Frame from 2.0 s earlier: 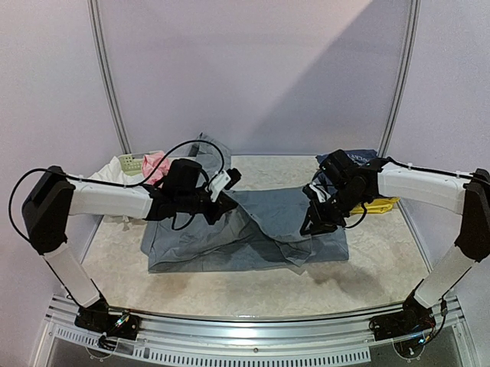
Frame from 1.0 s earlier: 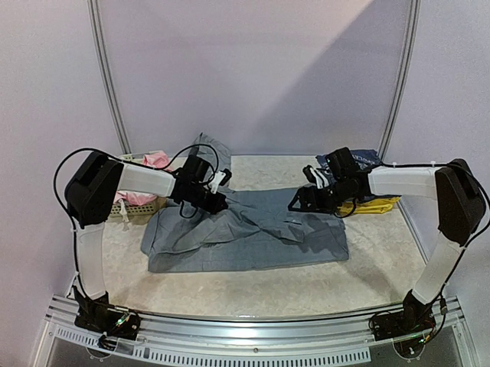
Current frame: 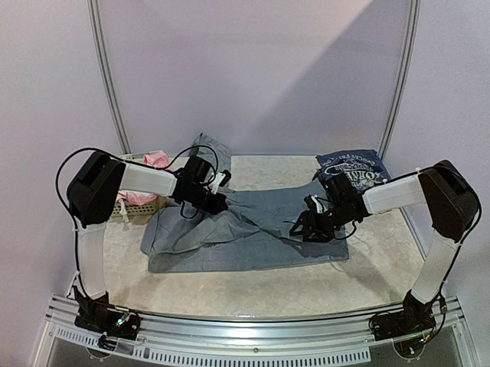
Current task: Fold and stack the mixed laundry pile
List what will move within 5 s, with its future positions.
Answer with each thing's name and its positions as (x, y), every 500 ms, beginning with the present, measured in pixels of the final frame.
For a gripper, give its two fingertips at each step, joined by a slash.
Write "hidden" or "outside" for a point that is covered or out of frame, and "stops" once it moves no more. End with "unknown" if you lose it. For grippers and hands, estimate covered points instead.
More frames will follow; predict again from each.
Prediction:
robot's left gripper: (226, 209)/(226, 209) (226, 210)/(226, 210) (221, 205)/(225, 207) (194, 204)/(216, 211) (183, 217)/(203, 225) (178, 235)/(194, 240) (176, 239)/(191, 243) (173, 243)/(188, 247) (168, 241)/(187, 245) (145, 233)/(173, 233) (134, 255)/(159, 250)
robot's right gripper: (290, 233)/(304, 239) (293, 235)/(298, 238) (293, 220)/(293, 220) (271, 165)/(271, 165) (251, 135)/(251, 135) (292, 198)/(292, 198) (320, 205)/(320, 205) (335, 238)/(336, 238) (335, 245)/(344, 246) (335, 231)/(362, 236) (332, 236)/(357, 243)

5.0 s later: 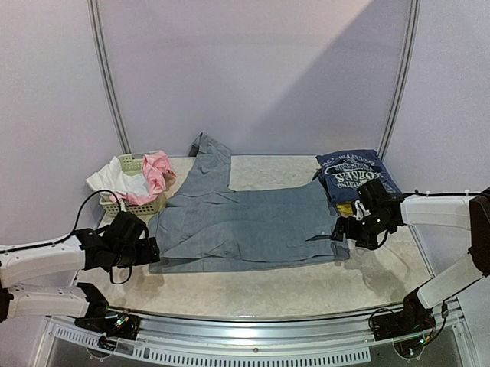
grey long-sleeved shirt: (240, 222) (240, 222) (241, 223) (241, 226) (241, 228) (243, 232) (243, 240) stops
robot's left gripper: (134, 256)/(159, 251) (148, 258)/(163, 256) (158, 255)/(158, 255) (154, 259)/(154, 259) (151, 261)/(151, 261) (151, 264)/(151, 264) (142, 267)/(156, 267) (138, 232)/(167, 233) (156, 206)/(180, 210) (171, 196)/(191, 201) (178, 191)/(194, 195)
robot's right gripper: (332, 237)/(356, 244) (331, 240)/(346, 244) (336, 246)/(337, 246) (345, 248)/(345, 248) (346, 248)/(347, 248) (353, 248)/(354, 248) (348, 253)/(361, 258) (348, 221)/(369, 228) (349, 210)/(371, 216) stops

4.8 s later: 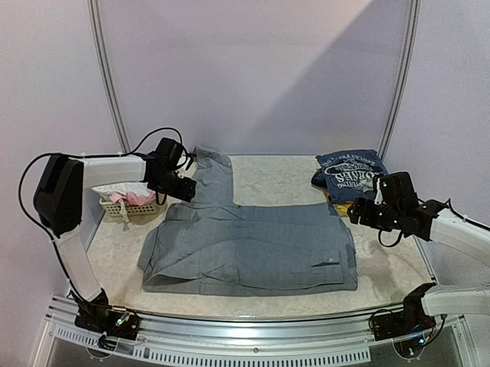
robot's left gripper: (176, 190)/(193, 195) (180, 192)/(194, 197) (184, 203)/(192, 206) (188, 205)/(188, 205) (186, 202)/(186, 202) (183, 202)/(183, 202) (178, 203)/(178, 203) (178, 203)/(178, 203) (179, 204)/(179, 204) (179, 203)/(179, 203) (183, 198)/(183, 198)
robot's right gripper: (349, 210)/(372, 216) (348, 213)/(371, 219) (347, 214)/(371, 220) (346, 214)/(370, 220) (333, 194)/(359, 199) (300, 176)/(320, 175) (302, 199)/(317, 195) (316, 203)/(329, 201) (317, 199)/(323, 198) (318, 199)/(318, 199) (319, 196)/(320, 196)

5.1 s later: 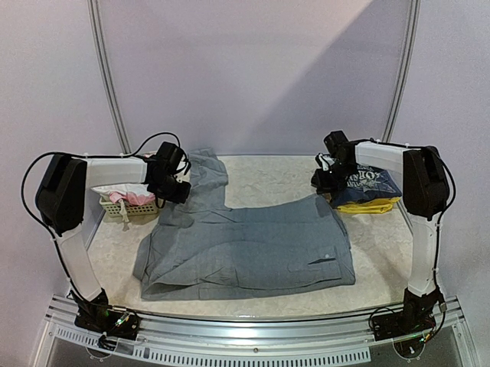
grey long-sleeved shirt: (238, 240) (238, 241) (239, 239) (239, 237) (241, 242) (241, 245) stops
robot's left gripper: (183, 198)/(183, 198) (183, 198)/(183, 198) (180, 195)/(180, 195) (177, 187)/(177, 187) (176, 201)/(176, 201) (174, 213)/(174, 213) (175, 228)/(175, 228) (173, 228)/(181, 232) (179, 222)/(188, 225) (180, 215)/(189, 219) (172, 201)/(182, 203)
robot's right gripper: (319, 192)/(319, 192) (320, 197)/(321, 197) (328, 192)/(328, 192) (331, 183)/(331, 183) (335, 202)/(335, 202) (340, 209)/(340, 209) (341, 221)/(342, 221) (335, 215)/(346, 217) (315, 224)/(325, 225) (313, 229)/(324, 229) (316, 224)/(326, 224)

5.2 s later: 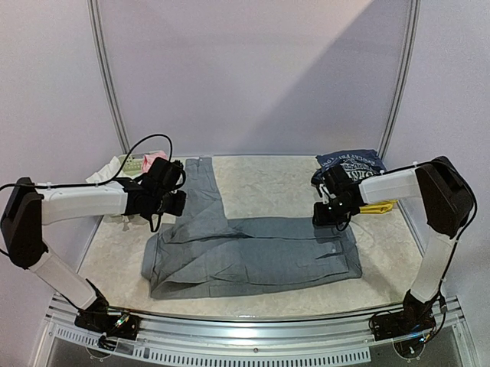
robot's left gripper: (170, 198)/(180, 201) (167, 181)/(180, 183) (174, 168)/(188, 170) (172, 175)/(185, 175) (177, 182)/(188, 182) (183, 183)/(185, 183) (185, 181)/(185, 181) (195, 161)/(195, 161) (215, 163)/(215, 163) (247, 181)/(247, 181) (277, 206)/(277, 206)
robot's right gripper: (314, 221)/(324, 221) (314, 219)/(324, 218) (316, 210)/(327, 209) (318, 210)/(330, 210) (316, 211)/(328, 212) (316, 212)/(328, 212) (315, 212)/(328, 212) (316, 203)/(334, 204) (328, 194)/(348, 195) (349, 185)/(371, 190) (354, 186)/(376, 193)

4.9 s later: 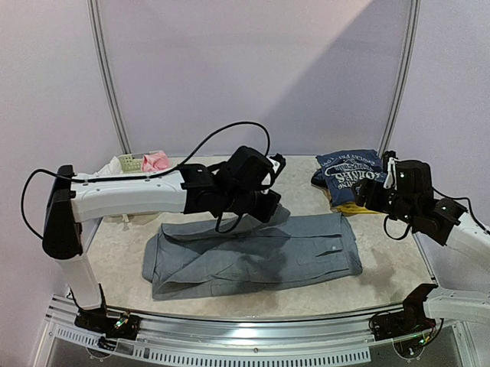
robot's left gripper: (274, 202)/(274, 202) (285, 237)/(285, 237) (282, 269)/(288, 277) (277, 275)/(286, 295) (241, 253)/(253, 268) (194, 236)/(212, 244) (185, 237)/(200, 241) (190, 239)/(195, 240) (188, 238)/(192, 238) stops
robot's right gripper: (353, 186)/(375, 192) (357, 192)/(379, 199) (354, 198)/(376, 204) (342, 203)/(364, 208) (293, 216)/(315, 213) (268, 230)/(289, 220) (259, 239)/(278, 224) (258, 237)/(277, 221) (252, 236)/(270, 220) (244, 263)/(255, 248) (252, 263)/(256, 258)

